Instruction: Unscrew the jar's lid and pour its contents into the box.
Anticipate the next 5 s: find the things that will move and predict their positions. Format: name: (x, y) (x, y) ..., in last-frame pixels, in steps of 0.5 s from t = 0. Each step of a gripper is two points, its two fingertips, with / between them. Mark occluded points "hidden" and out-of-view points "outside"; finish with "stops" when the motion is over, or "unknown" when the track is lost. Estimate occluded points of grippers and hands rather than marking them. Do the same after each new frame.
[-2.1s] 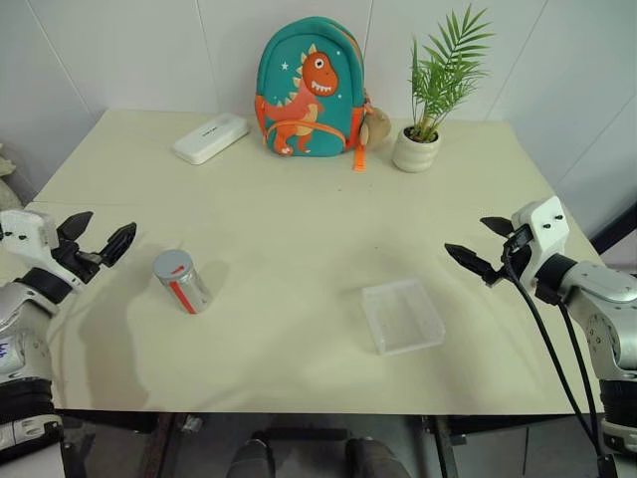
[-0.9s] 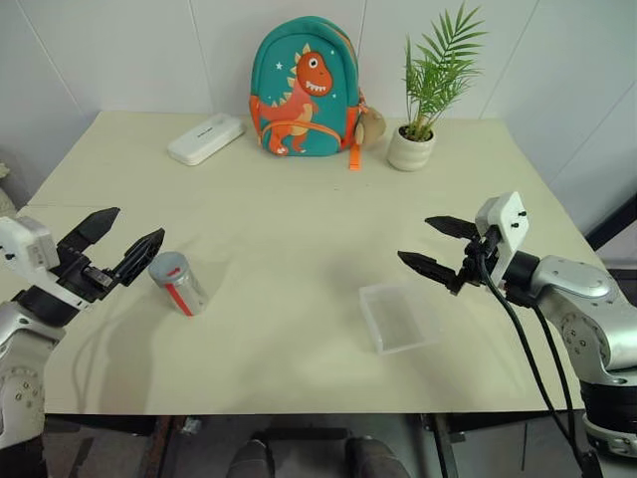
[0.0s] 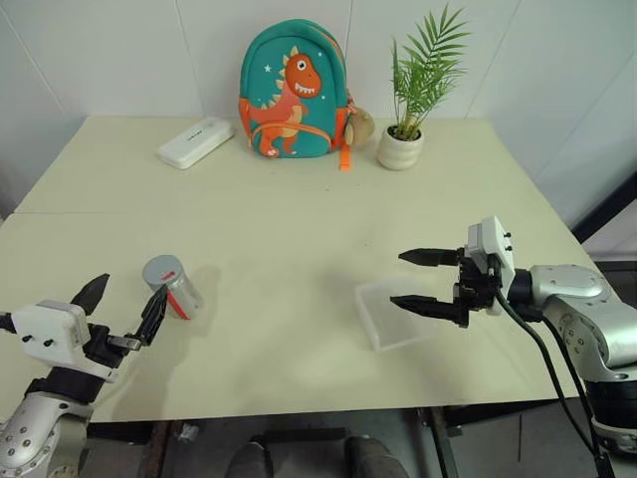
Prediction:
silver jar with red stripe: (175, 291) (174, 293) (174, 291) (173, 290) (190, 276) (239, 252) (295, 254) (310, 258) (311, 260) (313, 261) (316, 263)
gray lid with red arrow: (162, 271) (161, 272) (161, 270) (161, 269) (181, 253) (232, 225) (291, 225) (308, 229) (310, 231) (312, 232) (316, 234)
left gripper: (108, 274)/(165, 285) (146, 283)/(201, 291) (152, 277)/(201, 282) (151, 271)/(194, 275) (174, 262)/(209, 265) (231, 237)/(259, 248) (293, 234)/(312, 254) (308, 240)/(325, 261) (310, 240)/(326, 263) (311, 240)/(327, 265) (316, 242)/(330, 271)
right gripper: (398, 256)/(389, 299) (401, 258)/(391, 301) (402, 257)/(391, 300) (404, 257)/(391, 299) (402, 242)/(385, 281) (383, 204)/(353, 239) (346, 188)/(308, 217) (324, 195)/(284, 225) (318, 206)/(280, 236) (309, 214)/(285, 238) (307, 215)/(289, 247)

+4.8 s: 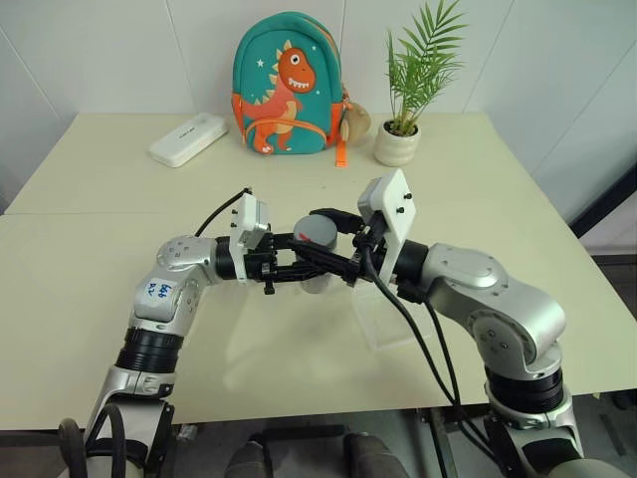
silver jar with red stripe: (316, 260) (316, 270) (317, 268) (316, 269) (316, 272) (305, 271) (303, 267) (316, 266) (315, 267) (310, 266) (309, 267)
gray lid with red arrow: (316, 231) (316, 241) (317, 239) (316, 240) (316, 242) (306, 243) (304, 239) (317, 237) (317, 238) (312, 238) (310, 238)
left gripper: (315, 239)/(329, 266) (317, 248)/(332, 280) (318, 245)/(331, 279) (318, 246)/(331, 280) (318, 249)/(331, 285) (309, 249)/(322, 283) (307, 244)/(320, 276) (318, 244)/(330, 277) stops
right gripper: (310, 212)/(288, 242) (303, 222)/(291, 258) (302, 219)/(291, 256) (290, 210)/(273, 266) (293, 207)/(278, 260) (328, 193)/(309, 241) (326, 181)/(304, 230) (289, 189)/(271, 236) (310, 204)/(289, 250) (345, 208)/(321, 252) (355, 203)/(332, 248)

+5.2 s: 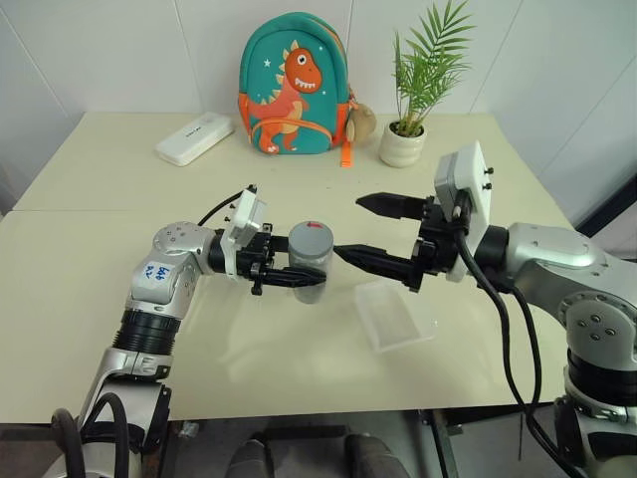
gray lid with red arrow: (311, 239) (318, 236) (318, 237) (318, 237) (320, 236) (320, 238) (320, 239) (318, 238) (320, 237) stops
right gripper: (355, 201)/(332, 248) (306, 190)/(281, 233) (294, 200)/(272, 244) (291, 210)/(270, 258) (302, 208)/(282, 253) (326, 212)/(307, 257) (331, 217)/(312, 263) (336, 218)/(316, 264) (322, 210)/(302, 257) (303, 202)/(283, 248) (316, 203)/(295, 248)

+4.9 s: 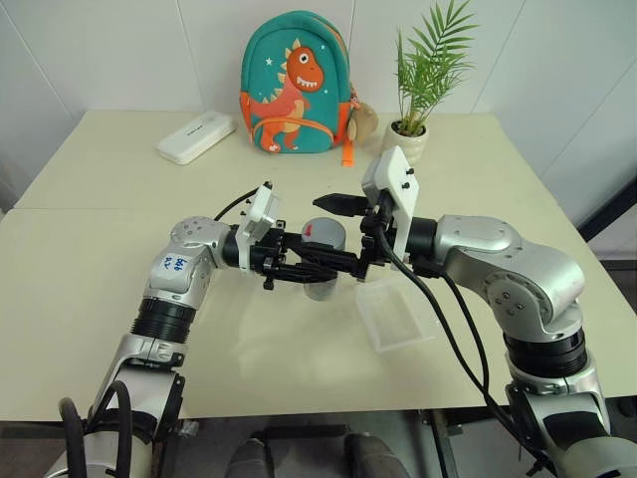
silver jar with red stripe: (321, 265) (321, 265) (321, 265) (321, 265) (321, 265) (318, 279) (307, 262) (297, 236) (313, 231) (363, 232) (419, 231)
gray lid with red arrow: (323, 235) (324, 235) (324, 234) (324, 234) (323, 233) (339, 211) (403, 238) (486, 291) (487, 311) stops
left gripper: (325, 244)/(336, 276) (325, 244)/(336, 276) (325, 244)/(336, 276) (325, 244)/(336, 275) (325, 244)/(336, 275) (323, 261)/(332, 291) (311, 244)/(322, 273) (298, 220)/(313, 246) (318, 217)/(330, 239) (368, 224)/(380, 226) (430, 230)/(443, 225)
right gripper: (313, 202)/(291, 246) (320, 204)/(299, 249) (325, 204)/(304, 250) (322, 210)/(304, 250) (318, 215)/(305, 248) (334, 193)/(319, 227) (400, 225)/(382, 248) (486, 284)/(464, 290) (491, 300)/(466, 307) (501, 294)/(475, 316) (520, 287)/(489, 318)

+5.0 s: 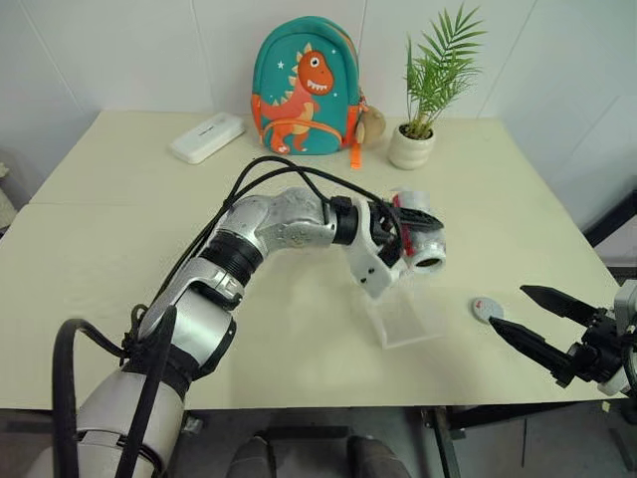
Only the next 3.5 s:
silver jar with red stripe: (419, 231) (417, 247) (406, 226) (357, 225) (315, 245) (309, 249) (304, 253) (302, 254)
left gripper: (430, 230)/(443, 225) (430, 244)/(439, 254) (417, 222)/(427, 231) (358, 218)/(375, 229) (308, 233)/(330, 247) (296, 236)/(314, 258) (283, 238)/(298, 269) (271, 239)/(281, 276)
right gripper: (520, 287)/(489, 318) (519, 279)/(484, 309) (512, 276)/(476, 305) (500, 269)/(468, 300) (489, 264)/(462, 297) stops

